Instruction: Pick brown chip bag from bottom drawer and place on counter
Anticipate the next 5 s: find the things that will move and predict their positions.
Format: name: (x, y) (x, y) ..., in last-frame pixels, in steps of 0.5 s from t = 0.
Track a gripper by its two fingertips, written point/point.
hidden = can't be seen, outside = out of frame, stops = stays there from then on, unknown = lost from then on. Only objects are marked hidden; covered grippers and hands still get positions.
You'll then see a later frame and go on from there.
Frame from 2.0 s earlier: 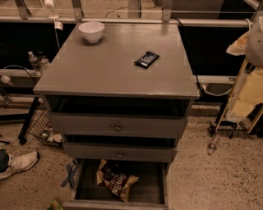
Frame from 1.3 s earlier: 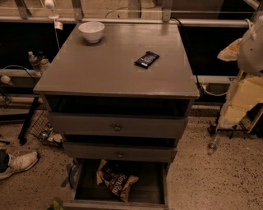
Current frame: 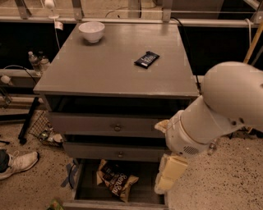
robot gripper: (155, 127)/(158, 191) (145, 147)/(147, 203) (140, 160)/(137, 208) (137, 166)/(131, 208) (137, 167)/(129, 208) (143, 171)/(131, 206) (147, 174)/(132, 205) (143, 172)/(129, 200) (143, 170)/(129, 197) (143, 170)/(128, 196) (142, 171)/(127, 195)

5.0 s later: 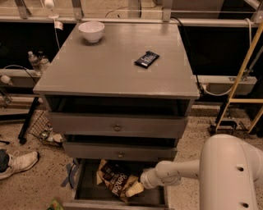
brown chip bag: (116, 180) (116, 180) (116, 180) (116, 180) (114, 180) (120, 179) (130, 179) (138, 180) (143, 180) (146, 180) (148, 177)
robot gripper: (142, 171)/(127, 195) (141, 171)/(125, 193) (138, 171)/(123, 192) (133, 173)/(123, 187) (128, 177)/(124, 183) (132, 176)/(129, 180) (141, 176)/(138, 180) (147, 176)/(144, 179) (150, 174)/(147, 177) (153, 172)/(150, 175) (155, 168)/(152, 172)

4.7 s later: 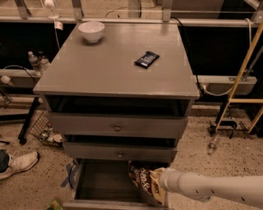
brown chip bag: (147, 180) (149, 176) (152, 167) (155, 160) (160, 157) (168, 153) (179, 148) (185, 143) (189, 139) (197, 132) (205, 124)
robot gripper: (153, 171)/(150, 174) (155, 167)/(153, 170) (159, 156)/(157, 159) (162, 146)/(159, 150) (167, 143)/(164, 147) (175, 138)/(173, 141) (187, 132)/(185, 136) (193, 126)/(191, 130) (196, 121)/(194, 126) (205, 112)/(203, 117) (212, 102)/(210, 106)

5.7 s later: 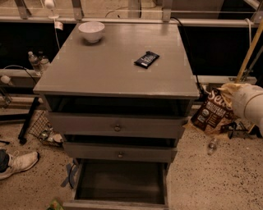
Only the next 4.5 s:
brown chip bag: (215, 112) (220, 94) (221, 89) (222, 74) (221, 59) (218, 44) (210, 35) (197, 43) (184, 50) (176, 55)
robot gripper: (222, 87)/(220, 92) (228, 77)/(226, 82) (230, 70)/(228, 74) (231, 49)/(229, 54) (230, 30)/(228, 36) (229, 13)/(227, 19) (221, 2)/(219, 9) (205, 12)/(203, 19) (190, 22)/(188, 29) (179, 29)/(178, 35)

